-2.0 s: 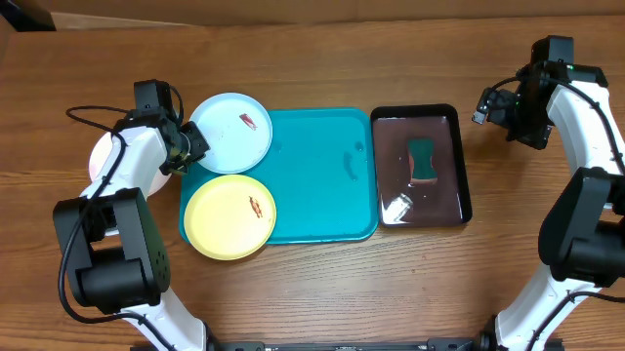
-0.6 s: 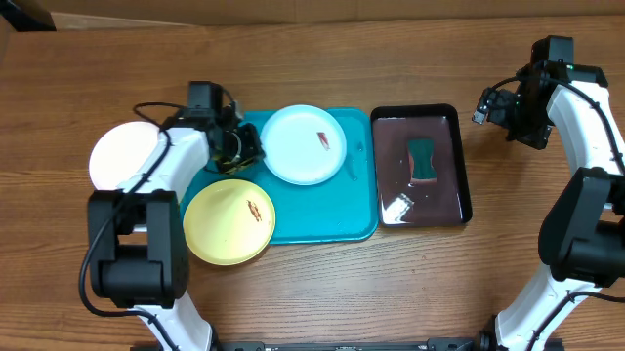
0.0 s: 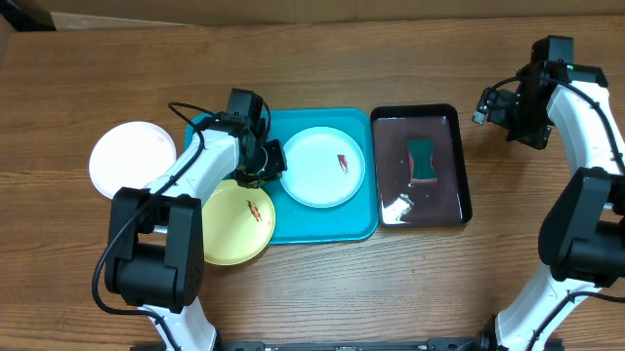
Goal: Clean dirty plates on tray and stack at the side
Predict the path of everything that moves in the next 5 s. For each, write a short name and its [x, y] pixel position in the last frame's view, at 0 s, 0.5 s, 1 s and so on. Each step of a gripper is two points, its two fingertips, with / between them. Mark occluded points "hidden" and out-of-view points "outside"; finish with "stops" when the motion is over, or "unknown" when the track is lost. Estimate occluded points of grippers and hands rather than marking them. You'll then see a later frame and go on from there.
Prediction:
robot's right gripper: [475, 121]/[517, 138] [475, 121]/[517, 138] [461, 121]/[494, 139] [416, 150]/[448, 153] [410, 175]/[442, 173] [400, 175]/[440, 174] [406, 166]/[433, 165] [415, 153]/[418, 153] [401, 154]/[428, 153] [406, 161]/[424, 161] [413, 167]/[414, 167]

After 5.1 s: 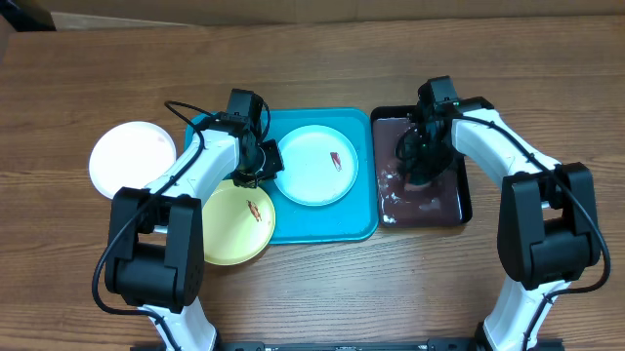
light blue plate: [315, 165] [313, 164] [309, 164] [307, 160] [307, 160] [308, 162] [312, 163] [317, 162] [324, 163] [329, 165] [329, 166]
robot's left gripper: [271, 175]/[273, 174] [264, 170]/[272, 167] [263, 169]/[266, 168] [264, 170]/[264, 170] [265, 173]/[268, 172] [267, 174]/[267, 173] [273, 176]/[276, 174] [277, 169]/[278, 169] [281, 171]/[282, 171] stops
robot's right gripper: [414, 169]/[415, 169] [422, 151]/[423, 151] [422, 153]/[423, 153] [418, 158]/[419, 158] [422, 155]/[422, 155] [415, 163]/[416, 163] [410, 114]/[411, 114] [342, 125]/[342, 125] [340, 133]/[341, 133] [352, 142]/[352, 142] [356, 141]/[356, 141]

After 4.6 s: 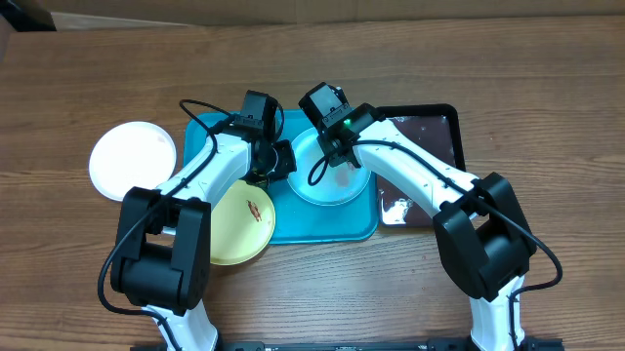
green sponge: hidden hidden hidden hidden hidden [333, 166] [321, 174] [350, 142] [389, 152] [420, 158] [419, 156]
robot's right gripper: [352, 141]/[353, 141] [358, 142]/[358, 142] [360, 141]/[361, 141] [361, 143]/[361, 143] [355, 155]/[355, 154] [336, 161]/[336, 161] [312, 175]/[312, 175] [350, 145]/[350, 145] [419, 146]/[419, 146] [405, 155]/[442, 152] [444, 125]/[489, 132]

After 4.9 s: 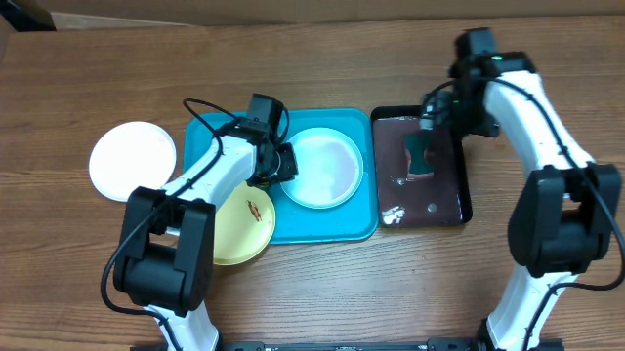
light blue plate: [320, 168] [322, 167] [324, 167] [324, 150] [335, 130] [361, 126] [382, 124] [404, 122] [416, 124] [418, 126] [403, 136]
robot's left gripper: [278, 176]/[290, 173] [278, 176]/[290, 173] [281, 176]/[283, 175] [277, 151]/[278, 151] [291, 123]/[291, 123] [320, 113]/[320, 113] [342, 115]/[342, 115] [367, 116]/[368, 116] [393, 114]/[394, 115] [394, 115]/[394, 115] [377, 128]/[377, 128]
robot's right gripper: [431, 126]/[477, 131] [457, 123]/[502, 133] stops

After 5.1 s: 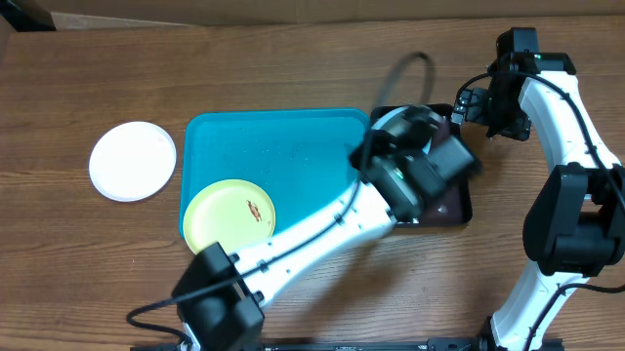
light blue plate: [399, 139] [314, 137] [201, 137] [134, 163] [119, 180] [104, 214] [103, 216] [103, 218] [102, 218] [100, 216] [99, 214]
robot's left gripper: [366, 132]/[366, 133] [275, 142]/[276, 142] [158, 159]/[158, 159] [79, 200]/[79, 200] [81, 200]/[86, 192] [100, 196]/[117, 167] [113, 195]/[129, 174] [129, 194]/[138, 184] [130, 192]/[135, 185] [132, 193]/[136, 189] [127, 181]/[127, 180]

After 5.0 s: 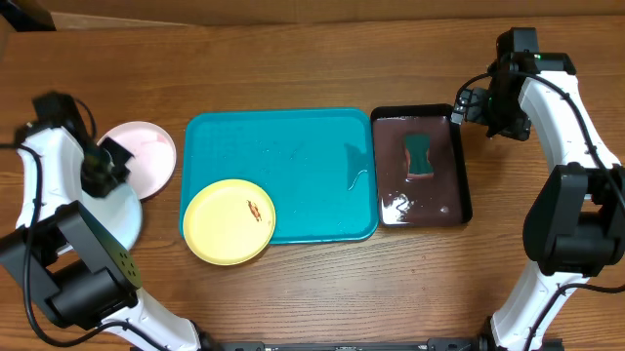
light blue plate: [99, 214] [110, 168] [117, 161] [124, 165] [130, 168] stops
yellow plate: [229, 222] [229, 222] [229, 222] [229, 222] [229, 222] [229, 222] [229, 222] [230, 221] [236, 210] [263, 184] [278, 174]
robot's left gripper: [127, 181]/[127, 180] [138, 129]/[139, 128] [146, 123]/[146, 123] [135, 141]/[161, 120] [139, 165]/[168, 147] [171, 220]/[201, 204] [179, 259]/[193, 247] [182, 253]/[190, 246] [199, 240]/[199, 239] [228, 201]/[228, 201] [244, 197]/[247, 193]

